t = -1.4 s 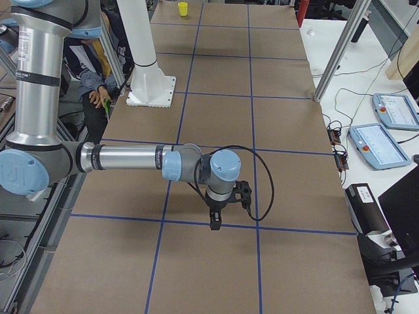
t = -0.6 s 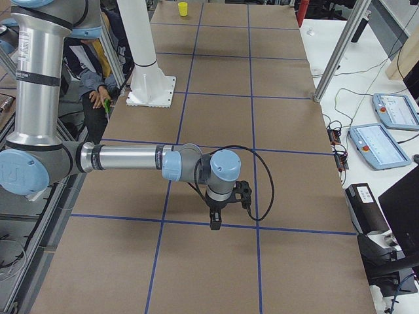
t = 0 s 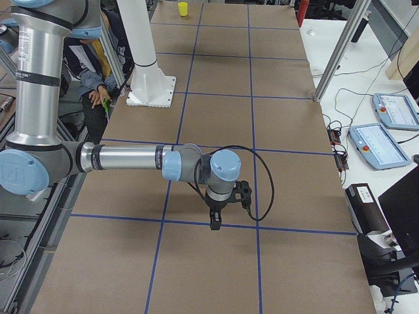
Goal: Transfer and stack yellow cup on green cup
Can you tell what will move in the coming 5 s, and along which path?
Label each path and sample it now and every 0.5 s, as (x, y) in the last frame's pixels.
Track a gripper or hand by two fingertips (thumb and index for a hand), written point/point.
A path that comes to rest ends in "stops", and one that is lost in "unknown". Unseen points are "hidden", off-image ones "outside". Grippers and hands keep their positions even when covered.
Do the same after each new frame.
second person's hand: outside outside outside outside outside outside outside (404, 11)/(407, 17) (399, 12)/(403, 18) (397, 12)/(400, 19) (395, 13)/(397, 19)
robot's left gripper: outside outside outside outside outside outside outside outside (193, 2)/outside (188, 6)/(195, 2) (185, 8)/(191, 4)
robot's right gripper: (212, 203)/(213, 226) (212, 203)/(213, 226) (212, 203)/(213, 225) (211, 203)/(213, 226) (210, 204)/(212, 226) (207, 206)/(207, 229) (205, 207)/(205, 230) (205, 206)/(205, 229) (206, 204)/(207, 227) (207, 202)/(208, 225) (208, 201)/(209, 223)

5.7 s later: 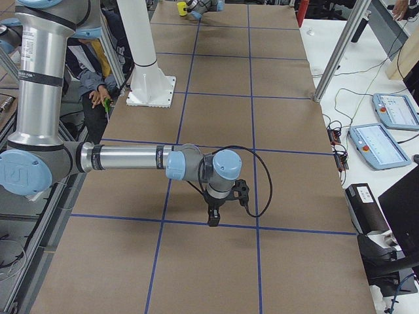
yellow cup: (182, 9) (182, 9) (181, 9) (181, 9) (181, 9) (181, 9) (181, 8) (180, 6) (178, 2) (177, 0) hidden
second person's hand: (393, 13)/(396, 20) (393, 13)/(395, 20) (392, 14)/(395, 20) (392, 14)/(394, 20) (391, 14)/(394, 20) (391, 13)/(394, 19) (393, 12)/(395, 17) (394, 10)/(396, 16) (396, 7)/(397, 12) (398, 5)/(399, 10) (400, 3)/(401, 8)
robot's left gripper: (181, 9)/(186, 5) (180, 10)/(184, 6) (179, 11)/(183, 7) (177, 10)/(180, 6) (176, 10)/(180, 6) (175, 10)/(179, 7) (175, 10)/(178, 7) (174, 6)/(176, 4) outside outside outside
robot's right gripper: (209, 200)/(210, 222) (209, 200)/(210, 222) (210, 200)/(212, 221) (210, 199)/(212, 221) (210, 199)/(212, 221) (210, 199)/(212, 221) (210, 199)/(213, 220) (212, 198)/(215, 219) (214, 196)/(217, 217) stops

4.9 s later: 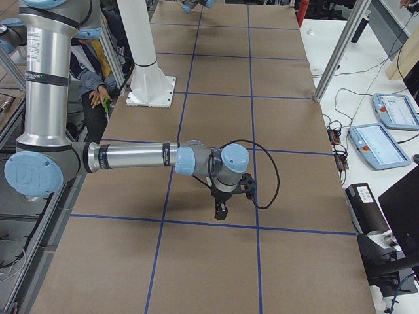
yellow cup: hidden hidden hidden hidden hidden hidden (253, 0) (249, 16) (241, 27) (235, 33) hidden
robot's left gripper: outside outside outside outside outside outside outside (253, 16)/(249, 20) (243, 29)/(234, 32) (238, 38)/(228, 39) (232, 46)/(221, 47)
robot's right gripper: (214, 196)/(217, 217) (214, 195)/(217, 217) (213, 196)/(216, 217) (212, 197)/(215, 219) (211, 197)/(214, 219) (211, 198)/(214, 219) (211, 198)/(214, 219) (221, 182)/(226, 203) (233, 156)/(241, 175) (247, 119)/(258, 136) (245, 77)/(253, 93)

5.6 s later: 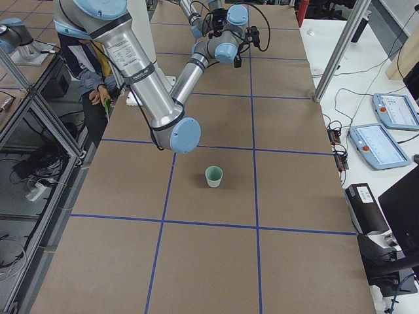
yellow cup: hidden (221, 51) (220, 52) (220, 53) (219, 53) (220, 54) (221, 55) (230, 61) (245, 71) (258, 86) (263, 104)
robot's left gripper: (229, 50)/(218, 51) (225, 54)/(214, 55) (224, 54)/(213, 56) (224, 54)/(213, 55) (224, 54)/(213, 56) (224, 54)/(213, 55) (226, 52)/(212, 54) (228, 52)/(214, 55) (232, 51)/(218, 55) (244, 50)/(232, 56) (251, 40)/(241, 48)
robot's right gripper: (232, 51)/(236, 67) (224, 41)/(225, 56) (222, 41)/(222, 56) (220, 46)/(220, 59) (218, 51)/(219, 62) (218, 55)/(218, 57) (220, 57)/(220, 58) (227, 64)/(227, 65) (245, 74)/(245, 75) (258, 90)/(258, 91) (263, 108)/(263, 108)

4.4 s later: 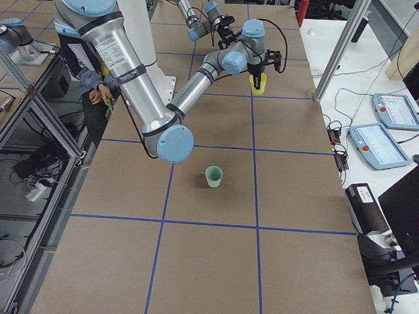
yellow cup: (258, 84) (262, 102) (261, 115) (256, 133) (241, 146) (227, 157) (220, 162) (216, 165) (213, 167) stops
robot's left gripper: (242, 50)/(230, 56) (251, 41)/(241, 49) (249, 27)/(241, 35) (245, 10)/(239, 17) outside/(233, 0) outside stops
robot's right gripper: (257, 88)/(257, 89) (263, 106)/(263, 107) (263, 120)/(264, 121) (260, 138)/(260, 139) (249, 152)/(250, 153) (233, 163)/(233, 164) (218, 169)/(218, 169) (215, 170)/(215, 171) stops

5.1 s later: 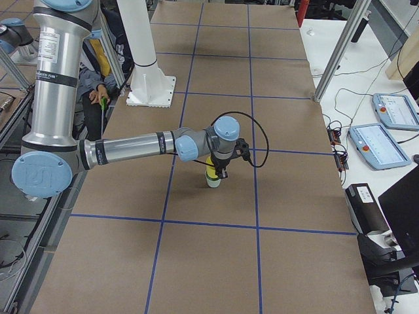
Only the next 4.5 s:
robot's right gripper: (217, 173)/(217, 174) (216, 170)/(219, 176) (218, 163)/(224, 180) (224, 179)/(228, 200) (224, 187)/(226, 209) (225, 188)/(228, 210) (223, 194)/(226, 216) (222, 196)/(225, 218) stops

